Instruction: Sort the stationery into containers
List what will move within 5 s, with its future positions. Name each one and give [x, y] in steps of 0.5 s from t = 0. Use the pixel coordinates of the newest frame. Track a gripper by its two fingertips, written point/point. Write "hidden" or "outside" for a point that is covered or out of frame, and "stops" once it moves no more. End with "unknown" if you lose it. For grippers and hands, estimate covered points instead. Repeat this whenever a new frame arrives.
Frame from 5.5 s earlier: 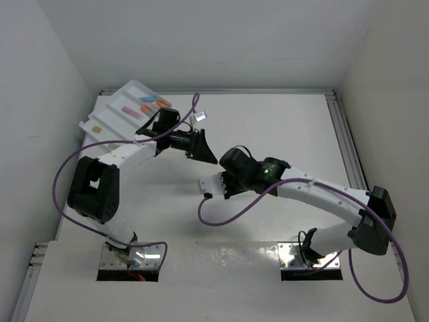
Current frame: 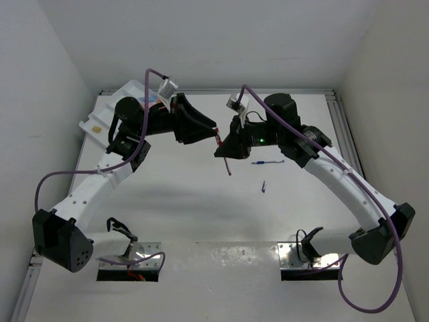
red pen cap: [217, 132] [218, 132] [219, 133] [220, 133] [221, 133] [222, 133] [223, 133] [224, 133] stops
left gripper: [217, 134]/[217, 124] [218, 134]/[218, 124] [219, 133]/[219, 124] [220, 133]/[221, 124] [222, 133]/[222, 124] [223, 132]/[224, 124] [224, 132]/[225, 124] [226, 132]/[226, 125] [227, 131]/[228, 125] stops

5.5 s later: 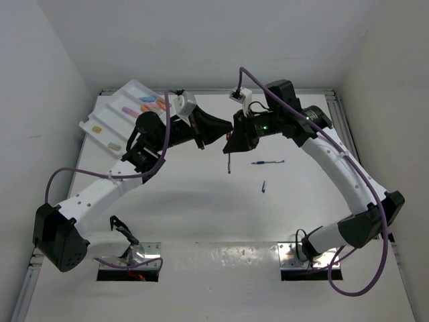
red pen: [229, 152] [228, 151] [227, 151] [226, 151] [225, 150] [224, 150] [223, 150] [222, 149] stops
red pen cap: [228, 134] [227, 134] [225, 133] [224, 133] [223, 132] [221, 132] [220, 132] [219, 131] [218, 131] stops
left gripper: [231, 130]/[232, 125] [229, 130]/[231, 125] [228, 130]/[229, 125] [227, 130]/[228, 125] [226, 130]/[227, 125] [224, 130]/[225, 125] [223, 131]/[224, 125] [222, 131]/[223, 125] [221, 131]/[222, 125] stops
right gripper: [223, 152]/[225, 149] [222, 152]/[223, 149] [221, 152]/[222, 149] [220, 152]/[221, 149] [219, 152]/[220, 149] [218, 152]/[219, 149] [217, 152]/[218, 149] [215, 152]/[217, 148] stops

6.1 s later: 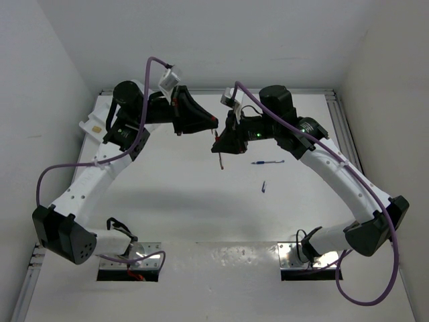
red pen: [219, 149] [219, 150] [219, 151] [219, 151] [219, 149] [218, 147] [218, 147] [218, 138] [218, 130] [215, 118] [211, 117]
red pen cap: [213, 125] [214, 128] [215, 132] [215, 133] [214, 130] [214, 130] [215, 131] [216, 121] [217, 113] [218, 98] [212, 100]
left gripper: [217, 127]/[218, 121] [218, 129]/[219, 123] [219, 132]/[220, 126] [220, 133]/[221, 127] [218, 130]/[219, 125] [218, 129]/[218, 124] [217, 133]/[218, 127] [214, 137]/[213, 127] [206, 131]/[203, 117] [210, 145]/[207, 134] [215, 144]/[213, 137]
right gripper: [211, 152]/[213, 148] [212, 152]/[214, 149] [212, 154]/[213, 151] [211, 154]/[213, 150] [210, 152]/[212, 149] [210, 150]/[212, 147] [210, 150]/[212, 147] [210, 140]/[212, 137] [211, 133]/[212, 130] [207, 120]/[209, 117] [202, 123]/[204, 120]

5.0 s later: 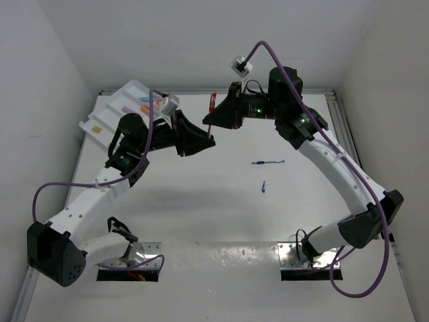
red pen: [211, 117] [211, 113] [213, 119] [219, 135] [217, 142] [215, 144] [213, 146] [212, 148] [213, 150] [215, 149] [217, 147]
red pen cap: [212, 101] [211, 96] [213, 101] [217, 116] [214, 123] [212, 125] [209, 127] [208, 129] [209, 130] [211, 131] [213, 129]
left gripper: [215, 144]/[213, 137] [216, 141]/[214, 135] [212, 135]/[210, 127] [202, 122]/[200, 111] [206, 119]/[204, 111] [210, 121]/[209, 114] [214, 122]/[213, 117] [216, 124]/[215, 119] [216, 124]/[215, 120] [219, 123]/[217, 119] [220, 123]/[218, 119]
right gripper: [202, 123]/[204, 119] [201, 127]/[203, 123] [204, 134]/[206, 130] [212, 147]/[213, 144] [210, 154]/[212, 150] [208, 155]/[210, 152] [206, 157]/[207, 154] [206, 159]/[207, 155] [208, 160]/[208, 156] [209, 159]/[209, 156] [211, 158]/[211, 154]

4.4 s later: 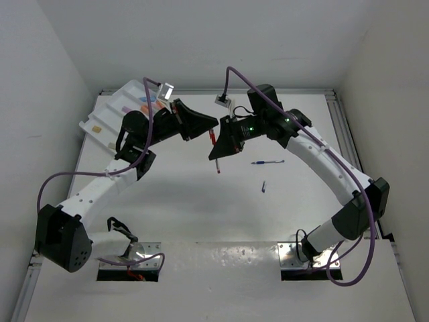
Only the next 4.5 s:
red pen: [214, 150] [216, 148] [218, 146] [217, 148] [193, 136] [133, 122] [122, 121] [129, 122] hidden hidden
red pen cap: [211, 131] [212, 130] [214, 128] [214, 131] [189, 120] [126, 109] [113, 110] [121, 111] hidden hidden
left gripper: [219, 123]/[217, 119] [220, 123]/[218, 119] [221, 123]/[220, 118] [221, 127]/[221, 123] [196, 114]/[195, 111] [129, 104]/[129, 101] [115, 106]/[115, 103] [125, 112]/[128, 109] [150, 121]/[154, 117] [164, 125]/[168, 121]
right gripper: [209, 160]/[209, 156] [211, 158]/[211, 155] [213, 157]/[213, 153] [213, 154]/[213, 150] [217, 152]/[217, 149] [227, 150]/[228, 147] [240, 145]/[240, 142] [251, 143]/[252, 140] [263, 147]/[267, 144] [269, 148]/[274, 146]

